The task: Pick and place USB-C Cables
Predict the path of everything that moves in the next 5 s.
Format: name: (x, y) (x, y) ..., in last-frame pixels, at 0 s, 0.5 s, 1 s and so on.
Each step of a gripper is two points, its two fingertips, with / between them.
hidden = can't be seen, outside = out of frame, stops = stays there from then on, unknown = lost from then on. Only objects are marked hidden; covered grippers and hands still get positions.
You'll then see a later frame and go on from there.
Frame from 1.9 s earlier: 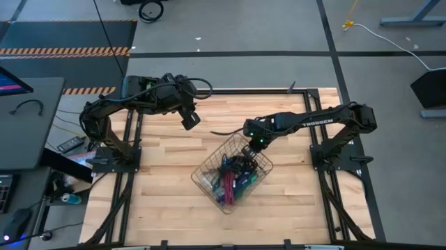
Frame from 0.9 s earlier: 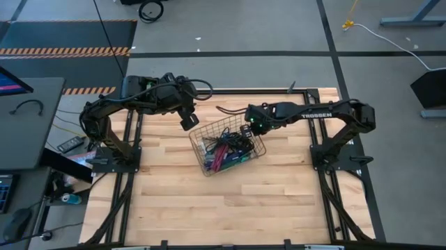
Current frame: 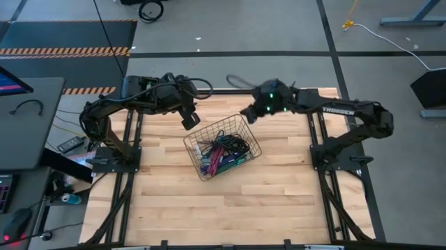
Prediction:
robot's left gripper: (191, 96)/(196, 104) (191, 96)/(196, 103) (191, 96)/(196, 103) (191, 96)/(196, 103) (189, 97)/(194, 104) (189, 97)/(194, 104) (186, 98)/(189, 102) (157, 112)/(157, 112) (166, 132)/(166, 132) (171, 137)/(171, 137) (172, 139)/(172, 139)
robot's right gripper: (241, 113)/(243, 112) (229, 106)/(229, 106) (228, 114)/(228, 114) (243, 124)/(243, 124) (247, 122)/(247, 122) (264, 96)/(264, 96) (305, 85)/(305, 85) (334, 85)/(334, 85) (352, 104)/(352, 104) (316, 116)/(316, 116) (296, 115)/(296, 115)

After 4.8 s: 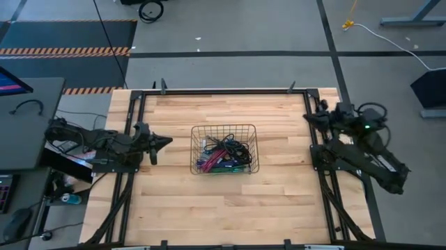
robot's left gripper: (173, 139)/(173, 139) (173, 138)/(173, 139) (173, 138)/(173, 138) (173, 138)/(173, 139) (173, 141)/(173, 142) (170, 152)/(170, 153) (162, 148)/(162, 149) (174, 153)/(173, 154) (175, 147)/(175, 148) stops
robot's right gripper: (304, 115)/(304, 115) (289, 121)/(289, 121) (279, 132)/(279, 132) (278, 128)/(278, 128) (278, 128)/(278, 127) (278, 128)/(278, 127) (277, 135)/(277, 134) (277, 135)/(277, 134) (275, 135)/(275, 134) (274, 140)/(274, 139) (274, 142)/(274, 141)

